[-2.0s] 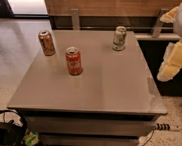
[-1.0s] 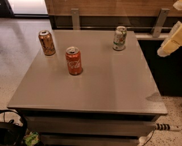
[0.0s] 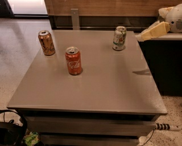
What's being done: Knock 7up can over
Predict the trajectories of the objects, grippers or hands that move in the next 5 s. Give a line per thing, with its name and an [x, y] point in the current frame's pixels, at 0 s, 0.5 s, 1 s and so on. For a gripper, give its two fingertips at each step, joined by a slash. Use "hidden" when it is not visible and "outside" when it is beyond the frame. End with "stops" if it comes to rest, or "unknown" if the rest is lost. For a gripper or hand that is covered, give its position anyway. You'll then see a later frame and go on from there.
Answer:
robot gripper: [137, 38]/[160, 11] [134, 39]/[156, 14] [125, 42]/[148, 20] [118, 43]/[140, 24] [114, 42]/[133, 27] [113, 43]/[129, 30] [112, 44]/[124, 33] [112, 42]/[120, 35] [112, 42]/[118, 36] [112, 42]/[118, 36] [113, 40]/[119, 34]

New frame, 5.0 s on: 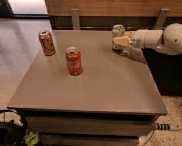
white and green 7up can: [118, 37] [125, 35] [131, 33] [134, 34] [133, 38] [131, 41] [129, 43] [125, 44] [121, 45] [118, 47] [116, 47]
robot gripper: [113, 40]/[119, 34] [119, 38]/[125, 32] [125, 37]/[131, 31] [128, 39]/[133, 32] [127, 42]/[132, 35] [126, 46]/[130, 39] [124, 48]/[128, 40] [120, 49]/[124, 41] [117, 50]/[121, 42] [114, 52]/[118, 44] [112, 52]/[116, 44]

